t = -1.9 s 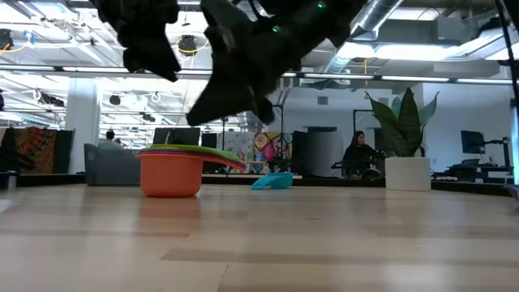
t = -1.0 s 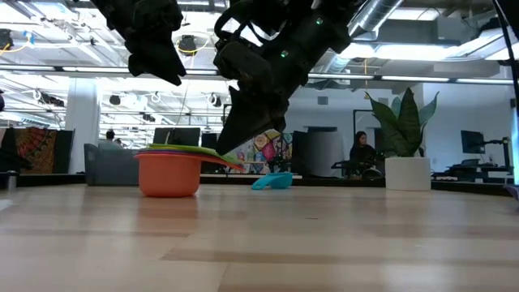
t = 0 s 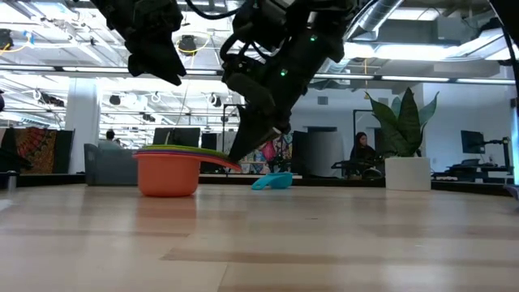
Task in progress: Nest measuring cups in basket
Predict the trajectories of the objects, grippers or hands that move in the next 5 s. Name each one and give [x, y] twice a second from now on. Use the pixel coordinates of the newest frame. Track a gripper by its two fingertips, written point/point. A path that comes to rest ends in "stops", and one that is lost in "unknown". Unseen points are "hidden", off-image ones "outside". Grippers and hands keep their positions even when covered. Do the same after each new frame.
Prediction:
teal measuring cup: [274, 181] [274, 181] [274, 181] [275, 181] [280, 180] [280, 181] [280, 181] [281, 180] [285, 178] [276, 146] [261, 107]
robot's left gripper: [181, 83]/[185, 74] [181, 83]/[184, 76] [188, 82]/[193, 76] [185, 87]/[190, 82] [185, 87]/[190, 82] [185, 88]/[190, 82] [186, 87]/[190, 81] [186, 87]/[190, 81] [186, 86]/[190, 81] [191, 81]/[195, 76] [194, 77]/[198, 68]
robot's right gripper: [229, 159]/[229, 159] [227, 137]/[227, 137] [263, 145]/[269, 147] [272, 166]/[288, 170] [278, 180]/[287, 182] [278, 165]/[286, 166] [282, 168]/[308, 172] [282, 183]/[306, 187] [291, 188]/[292, 188] [284, 156]/[285, 156] [254, 113]/[255, 113]

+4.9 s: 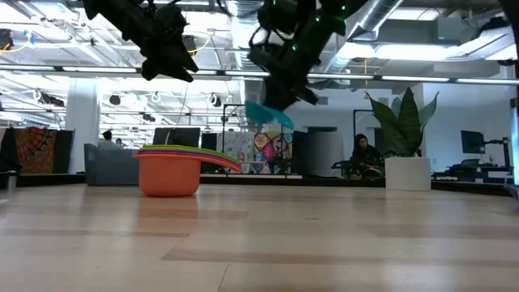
teal measuring cup: [265, 114] [242, 78] [234, 58] [200, 101] [196, 107] [193, 114] [190, 120] [187, 127] [182, 139] [178, 155] [178, 155]
robot's left gripper: [193, 79]/[198, 70] [196, 68]/[199, 55] [191, 66]/[197, 52] [167, 85]/[175, 74] [147, 94]/[155, 84] [145, 95]/[153, 86] [144, 95]/[152, 85] [145, 91]/[154, 82] [144, 74]/[153, 63] stops
robot's right gripper: [261, 121]/[262, 122] [230, 84]/[230, 85] [221, 63]/[221, 64] [185, 98]/[185, 98] [180, 110]/[179, 110] [171, 115]/[170, 115] [169, 115]/[168, 114] [167, 114]/[165, 112] [167, 115]/[163, 110] [173, 113]/[172, 109] [210, 77]/[211, 79]

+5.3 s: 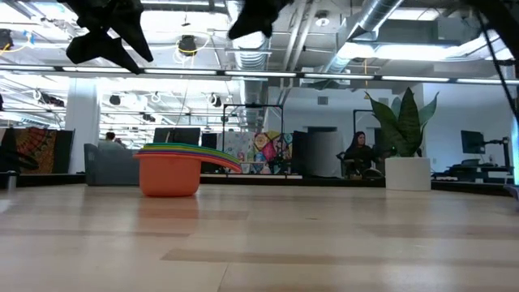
small purple measuring cup: [517, 194] [517, 194] [517, 194] [517, 194] [517, 194] [517, 194] hidden [517, 195] [517, 195] [502, 185] [477, 169]
robot's left gripper: [143, 71]/[152, 60] [157, 66]/[165, 55] [223, 64]/[232, 51] [274, 86]/[283, 70] [284, 85]/[292, 67] [286, 75]/[290, 55] [265, 55]/[267, 35] [261, 53]/[264, 36] [260, 55]/[262, 38] [257, 62]/[259, 46] [232, 58]/[233, 44]
robot's right gripper: [228, 38]/[228, 39] [265, 51]/[265, 52] [355, 56]/[355, 56] [470, 82]/[470, 82] outside outside outside outside outside outside [490, 167]/[493, 168]

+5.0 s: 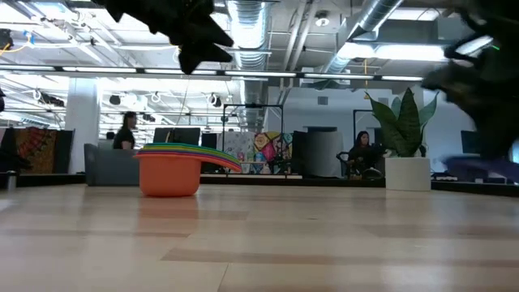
small purple measuring cup: [477, 169] [329, 102] [241, 95] [228, 100] [218, 100] [210, 98] [199, 102] [192, 130] [187, 124] [184, 122] [182, 126]
robot's left gripper: [232, 58]/[233, 44] [186, 63]/[185, 54] [152, 78]/[158, 70] [144, 83]/[155, 74] [146, 86]/[157, 78] [149, 97]/[160, 91] [139, 99]/[148, 92] [128, 82]/[137, 76] stops
robot's right gripper: [490, 167]/[493, 168] [325, 98]/[326, 98] [237, 94]/[237, 94] [216, 103]/[216, 103] [213, 97]/[213, 97] [203, 86]/[203, 86] [189, 94]/[189, 94] [183, 118]/[183, 118] [179, 116]/[179, 116] [172, 111]/[170, 110] [174, 113]/[168, 109]

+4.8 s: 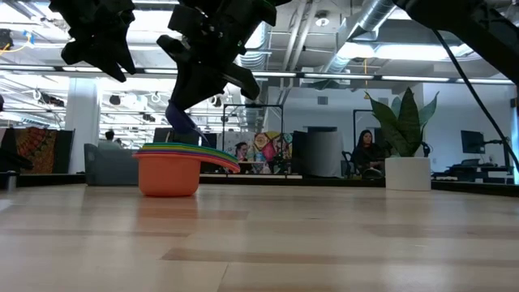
small purple measuring cup: [183, 122] [180, 133] [177, 144] [175, 148] stops
robot's left gripper: [128, 79]/[135, 72] [128, 79]/[135, 72] [136, 81]/[145, 74] [186, 110]/[194, 102] [183, 140]/[183, 140] [197, 155]/[197, 155] [203, 149]/[203, 149] [203, 155]/[203, 155] [211, 150]/[211, 150] [205, 122]/[205, 122] [159, 95]/[163, 93]
robot's right gripper: [173, 112]/[169, 109] [176, 114]/[168, 108] [193, 117]/[194, 117] [238, 89]/[239, 89] [266, 80]/[266, 80] [265, 80]/[266, 80] [265, 80]/[265, 80] [262, 78]/[263, 78] [262, 78]/[262, 78] [265, 62]/[266, 64] [242, 54]/[242, 66]

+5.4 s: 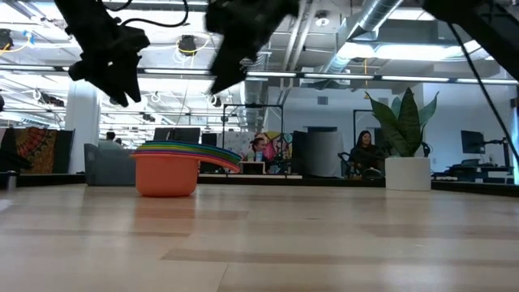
orange measuring cup: [173, 173] [173, 173] [169, 173] [163, 173] [163, 172] [162, 171] [161, 169] [163, 162] [165, 162] stops
large purple measuring cup: [173, 167] [173, 167] [169, 167] [164, 167] [164, 166] [163, 165] [162, 163] [163, 157] [167, 158] [169, 159] [171, 159]
green measuring cup: [174, 161] [174, 161] [170, 161] [165, 161] [164, 160] [164, 159] [163, 158] [163, 152] [169, 151] [172, 152] [174, 152]
teal measuring cup: [175, 155] [175, 155] [171, 155] [165, 155] [165, 154] [165, 153] [164, 152] [163, 147] hidden hidden [127, 182]
small purple measuring cup: [175, 149] [175, 149] [171, 149] [165, 149] [165, 149] [165, 148] [164, 147] [163, 143] hidden hidden [183, 182]
robot's left gripper: [130, 104]/[140, 100] [123, 110]/[133, 107] [121, 111]/[131, 108] [120, 111]/[132, 108] [120, 111]/[131, 108] [120, 111]/[132, 108] [119, 111]/[132, 109] [115, 111]/[130, 110] [115, 112]/[130, 111] [125, 122]/[140, 120] [131, 128]/[146, 127]
robot's right gripper: [212, 75]/[213, 94] [215, 139]/[208, 146] [207, 160]/[205, 161] [205, 175]/[204, 174] [203, 175]/[201, 174] [202, 175]/[202, 174] [204, 175]/[203, 174] [196, 154]/[196, 153] [200, 156]/[200, 155] stops

